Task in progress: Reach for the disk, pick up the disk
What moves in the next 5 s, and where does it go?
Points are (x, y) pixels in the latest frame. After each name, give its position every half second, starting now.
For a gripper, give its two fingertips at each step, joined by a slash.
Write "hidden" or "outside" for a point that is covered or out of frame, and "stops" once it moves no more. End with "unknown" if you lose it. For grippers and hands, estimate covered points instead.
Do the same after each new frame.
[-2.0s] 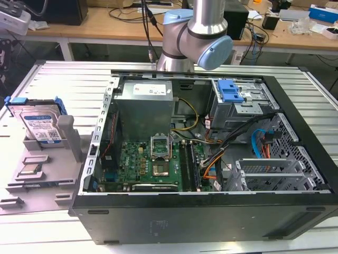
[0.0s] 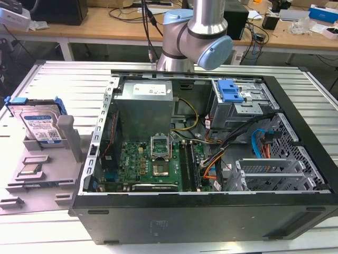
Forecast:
black two-finger gripper: (1, 101)/(4, 91) (1, 101)/(4, 91) (1, 101)/(4, 91) (1, 101)/(4, 91) (1, 101)/(5, 91) (2, 102)/(7, 91) (4, 104)/(11, 91) (5, 105)/(14, 92) (9, 108)/(18, 95) (13, 112)/(21, 99) (17, 115)/(24, 102)

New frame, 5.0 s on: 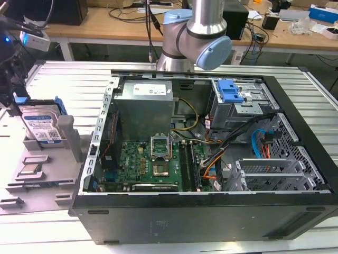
hard disk in blue caddy: (42, 123) (42, 123) (42, 123) (42, 123) (42, 123) (42, 123) (42, 123) (42, 122) (41, 120) (40, 116) (39, 113)
black two-finger gripper: (17, 115)/(24, 102) (20, 116)/(26, 105) (23, 118)/(27, 108) (25, 120)/(29, 111) (25, 120)/(28, 113) (25, 120)/(27, 113) (25, 119)/(27, 113) (24, 118)/(27, 112) (23, 115)/(25, 109) (22, 112)/(24, 106) (20, 109)/(22, 102)

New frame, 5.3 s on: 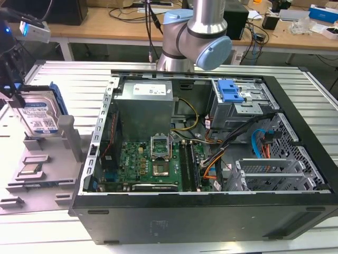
hard disk in blue caddy: (39, 111) (38, 109) (37, 106) (36, 104) (35, 102) (34, 98) (34, 95) (33, 92) (32, 89) (31, 86) (30, 84)
black two-finger gripper: (19, 107)/(21, 101) (18, 104)/(20, 98) (17, 101)/(19, 95) (15, 98)/(17, 92) (14, 95)/(16, 89) (13, 93)/(15, 86) (11, 88)/(13, 82) (10, 85)/(12, 78) (8, 81)/(11, 75) (7, 78)/(9, 72) (6, 75)/(8, 69)

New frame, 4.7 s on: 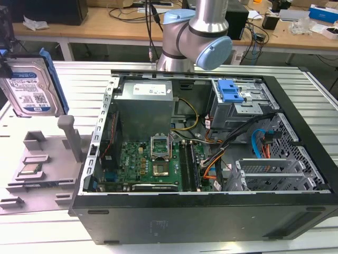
hard disk in blue caddy: (31, 85) (30, 83) (29, 80) (29, 76) (28, 73) (27, 70) (26, 67) (25, 64) (24, 61) (23, 57) (22, 53)
black two-finger gripper: (6, 77)/(9, 71) (5, 74)/(8, 68) (4, 71)/(7, 65) (3, 68)/(5, 61) (2, 64)/(4, 58) (1, 61)/(3, 55) (1, 57)/(2, 51) (0, 55)/(2, 49) outside outside outside

